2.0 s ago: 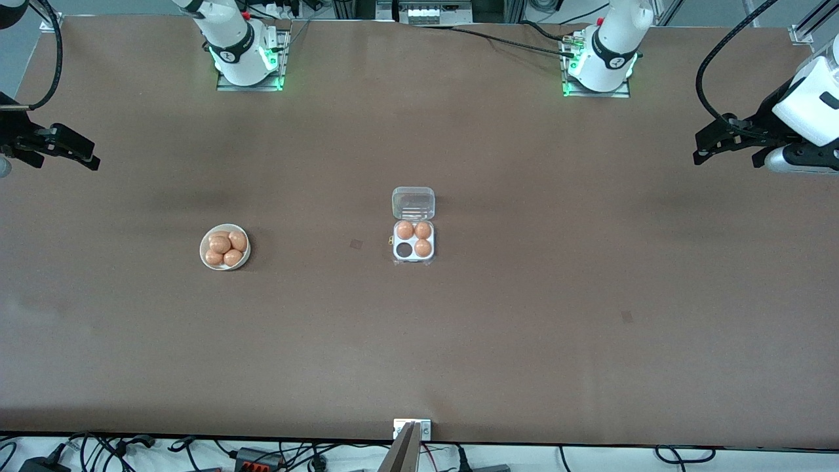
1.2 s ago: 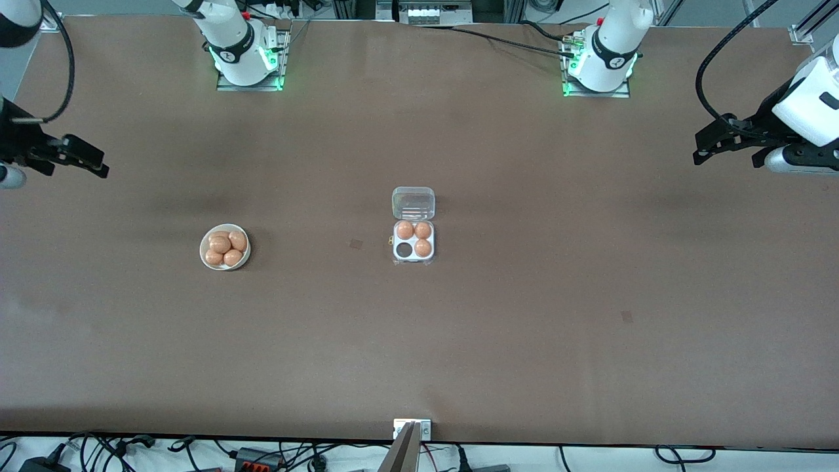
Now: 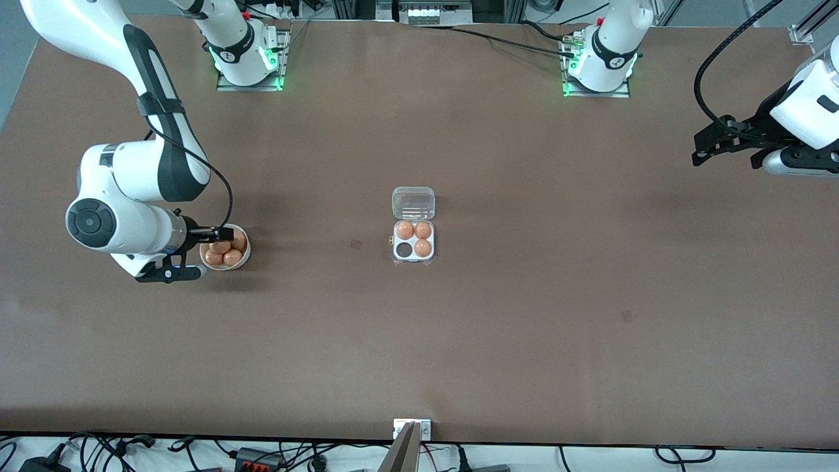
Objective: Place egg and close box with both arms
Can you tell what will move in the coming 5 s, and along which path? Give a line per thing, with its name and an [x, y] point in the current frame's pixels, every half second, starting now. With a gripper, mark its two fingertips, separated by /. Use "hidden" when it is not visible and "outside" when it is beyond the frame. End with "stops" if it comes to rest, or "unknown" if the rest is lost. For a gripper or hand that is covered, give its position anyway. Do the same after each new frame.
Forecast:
brown egg: [220, 244] [220, 244] [220, 244] [220, 247] [245, 252] [320, 254] [375, 246] [402, 244] stops
robot's right gripper: [188, 238]/[226, 237] [196, 243]/[232, 243] [205, 244]/[233, 244] [209, 245]/[227, 245] [220, 259]/[240, 257] [308, 263]/[327, 258] [364, 246]/[382, 243] [388, 237]/[405, 235] [393, 239]/[410, 237] [388, 239]/[416, 237] [338, 255]/[377, 258]

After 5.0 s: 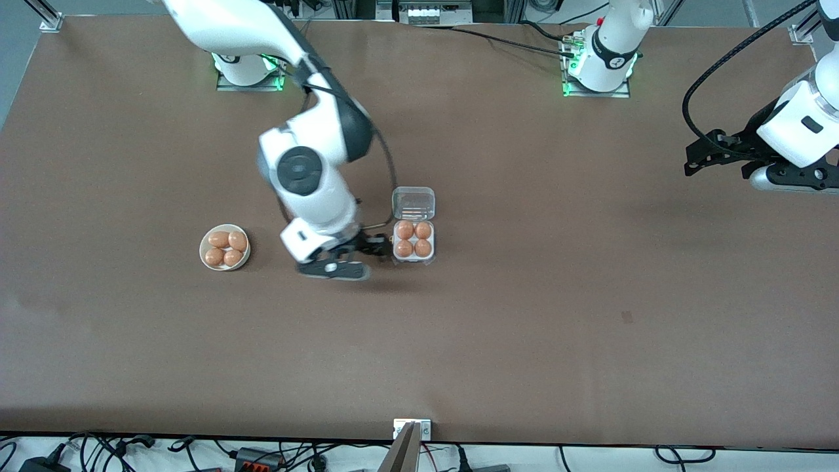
robot's left gripper: [688, 171]/[742, 174] [684, 175]/[736, 174] [673, 176]/[723, 176] [658, 167]/[690, 171] [602, 138]/[603, 139] [486, 128]/[487, 128] [436, 143]/[437, 143] [423, 171]/[424, 171] [407, 212]/[408, 212] [412, 232]/[413, 232] [446, 220]/[447, 220]
robot's right gripper: [342, 255]/[381, 257] [204, 262]/[247, 268] [132, 250]/[177, 258] [69, 239]/[115, 248] [33, 210]/[84, 214] [46, 195]/[96, 198] [47, 189]/[96, 192] [49, 187]/[98, 189] [45, 186]/[94, 189] [48, 187]/[98, 189] [49, 179]/[99, 181]

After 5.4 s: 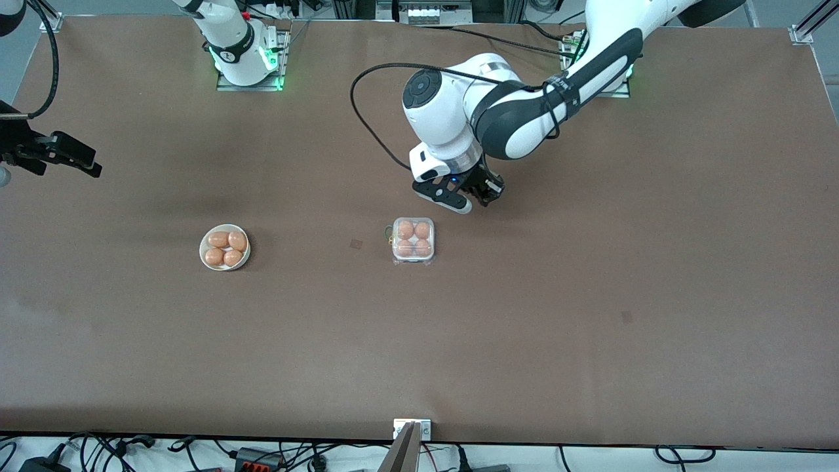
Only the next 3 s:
robot's left gripper: [487, 202]/[488, 203] [539, 204]/[546, 208] [598, 201]/[637, 217] [630, 182]/[681, 195] [669, 170]/[718, 170] [665, 196]/[715, 194] [688, 177]/[739, 175]
robot's right gripper: [46, 170]/[97, 173] [44, 163]/[95, 165] [46, 167]/[97, 169] [51, 158]/[101, 160] stops

